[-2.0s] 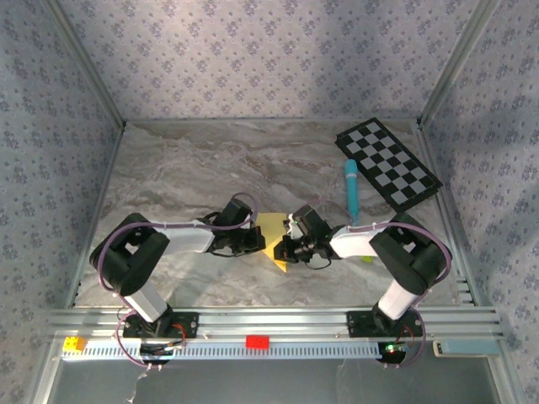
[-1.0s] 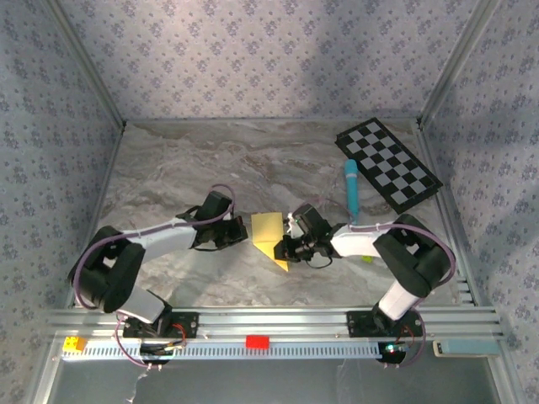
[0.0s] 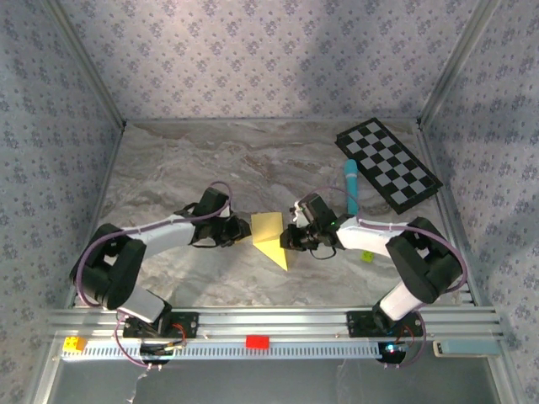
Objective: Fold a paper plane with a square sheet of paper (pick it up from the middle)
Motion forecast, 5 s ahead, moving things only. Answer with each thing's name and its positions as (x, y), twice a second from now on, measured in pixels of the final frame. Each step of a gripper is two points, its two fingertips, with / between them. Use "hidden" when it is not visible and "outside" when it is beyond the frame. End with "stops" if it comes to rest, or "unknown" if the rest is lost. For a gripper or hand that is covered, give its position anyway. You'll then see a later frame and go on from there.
yellow folded paper: (269, 237) (270, 235) (272, 235) (273, 235) (275, 234) (272, 233) (264, 231) (260, 230) (259, 230) stops
robot's left gripper: (245, 237)/(250, 235) (249, 232)/(257, 226) (252, 232)/(260, 226) (257, 229)/(262, 224) (261, 225)/(262, 224) (261, 223)/(261, 223) (250, 220)/(250, 220) (249, 220)/(249, 220) (249, 221)/(249, 221) (249, 221)/(249, 221) (246, 223)/(254, 216)
robot's right gripper: (280, 244)/(282, 245) (282, 243)/(282, 243) (282, 241)/(282, 241) (286, 243)/(286, 243) (288, 243)/(288, 243) (288, 243)/(292, 244) (283, 240)/(294, 238) (266, 251)/(275, 243) (271, 248)/(276, 243) stops

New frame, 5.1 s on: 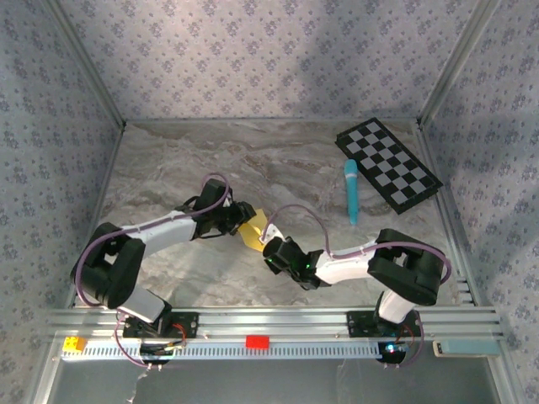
robot's left gripper: (246, 223)/(254, 216) (245, 226)/(255, 217) (247, 224)/(253, 218) (249, 222)/(249, 222) (248, 222)/(248, 222) (247, 223)/(247, 222) (245, 224)/(249, 221) (237, 219)/(243, 213) (237, 228)/(241, 224) (246, 225)/(249, 222) (252, 223)/(253, 222)

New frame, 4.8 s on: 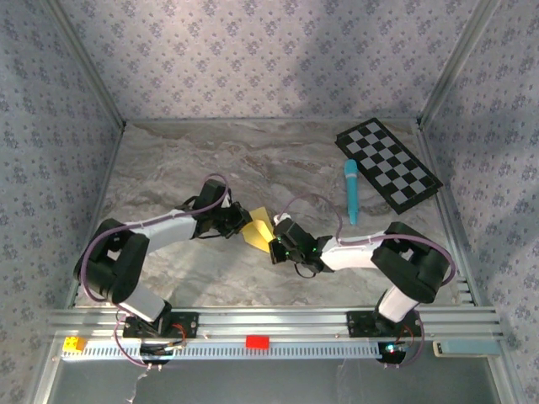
robot's left gripper: (250, 223)/(252, 221) (255, 223)/(256, 223) (250, 225)/(261, 215) (249, 222)/(260, 211) (249, 217)/(252, 214) (257, 217)/(257, 217) (261, 220)/(262, 220) (261, 223)/(261, 223) stops

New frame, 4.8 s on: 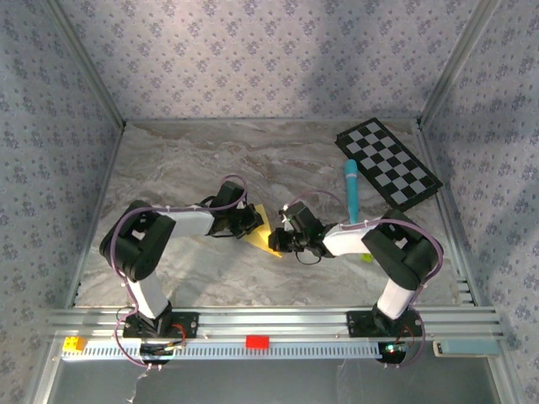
robot's right gripper: (269, 243)/(270, 243) (268, 243)/(270, 244) (272, 246)/(274, 246) (273, 247)/(275, 247) (275, 248)/(278, 248) (276, 248)/(278, 248) (279, 250)/(281, 250) (279, 251)/(282, 251) (280, 252)/(282, 252) (272, 242)/(274, 242) (266, 246)/(266, 246)

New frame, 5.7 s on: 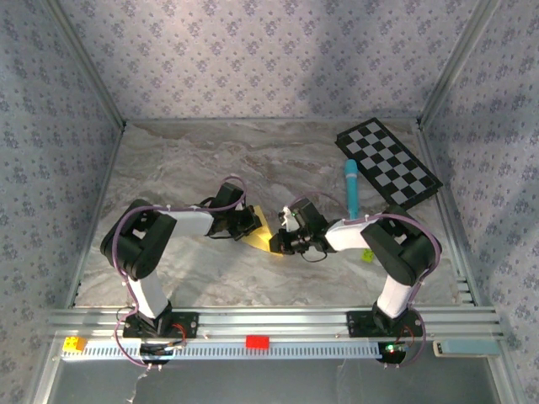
robot's left gripper: (260, 227)/(260, 227) (260, 227)/(260, 227) (260, 226)/(260, 226) (258, 215)/(259, 214) (262, 229)/(263, 228) (265, 230)/(265, 230) (257, 228)/(257, 228) (244, 216)/(245, 216) (229, 205)/(230, 204) (257, 221)/(258, 221) (257, 229)/(257, 229)

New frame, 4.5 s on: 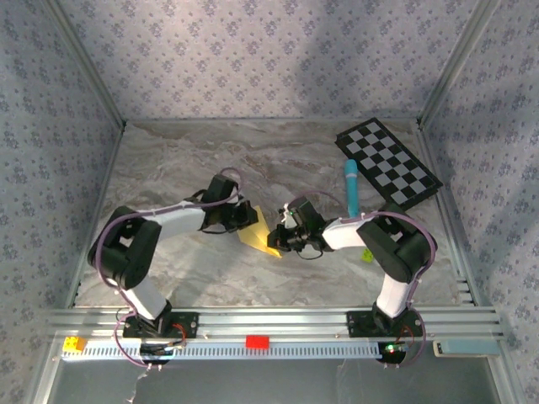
robot's left gripper: (257, 221)/(258, 220) (257, 229)/(257, 229) (257, 230)/(257, 229) (257, 229)/(257, 229) (257, 230)/(257, 230) (257, 230)/(257, 230) (259, 222)/(260, 222) (255, 227)/(255, 226) (233, 205)/(233, 205) (261, 217)/(262, 217) (263, 231)/(263, 231)
robot's right gripper: (267, 245)/(267, 245) (268, 244)/(269, 244) (262, 242)/(263, 242) (274, 254)/(275, 254) (277, 254)/(277, 254) (270, 247)/(270, 248) (270, 248)/(270, 248) (270, 248)/(270, 248) (270, 247)/(270, 247) (272, 248)/(272, 248) (276, 248)/(276, 248)

